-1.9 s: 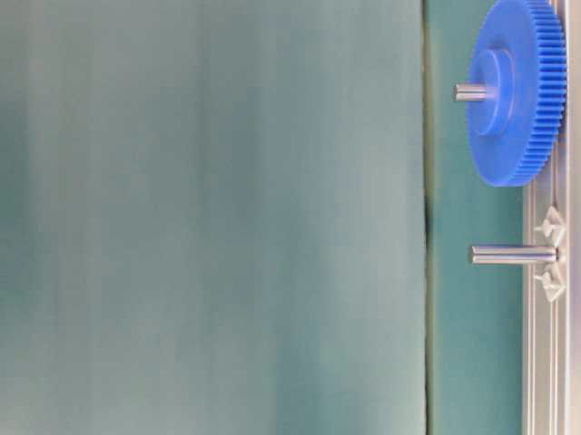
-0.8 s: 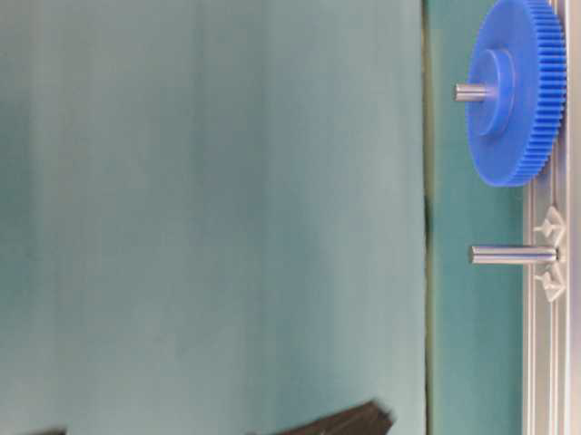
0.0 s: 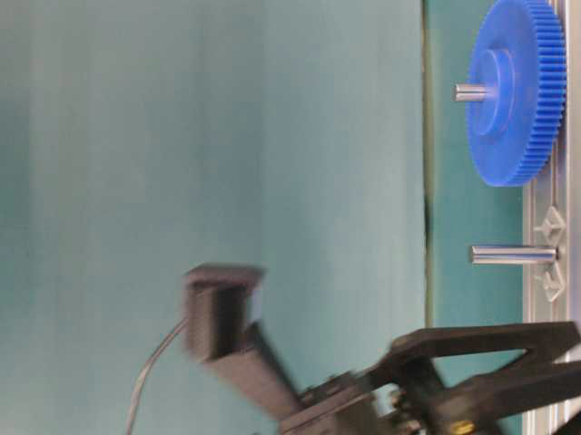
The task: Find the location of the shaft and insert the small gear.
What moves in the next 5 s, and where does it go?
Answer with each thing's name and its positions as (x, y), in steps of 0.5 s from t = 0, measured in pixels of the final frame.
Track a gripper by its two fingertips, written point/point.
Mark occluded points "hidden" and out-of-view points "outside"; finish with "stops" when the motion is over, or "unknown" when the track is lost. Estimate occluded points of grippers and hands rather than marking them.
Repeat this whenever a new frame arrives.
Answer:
small blue gear: hidden hidden hidden hidden hidden hidden (472, 304) (416, 289) (471, 264) (473, 244) (466, 245)
black robot gripper: (579, 373)/(578, 333) outside outside outside outside outside (461, 306)/(438, 293) (407, 292)/(388, 280) (465, 263)/(441, 255) (468, 239)/(447, 232) (460, 242)/(441, 232)

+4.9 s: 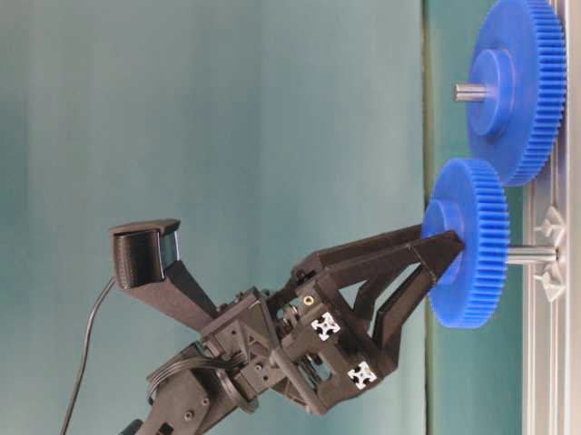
small blue gear: (467, 243) (465, 255) (482, 280) (472, 269) (444, 235) (455, 239) (470, 251) (470, 252) (468, 258) stops
black robot gripper: (460, 240)/(442, 230) (458, 253)/(439, 243) (482, 292)/(455, 278) (471, 280)/(445, 267) (438, 233)/(418, 227) (448, 232)/(429, 225) (464, 241)/(444, 231) (465, 239)/(445, 230) (464, 257)/(441, 246) (465, 255)/(442, 246) (466, 249)/(443, 240)

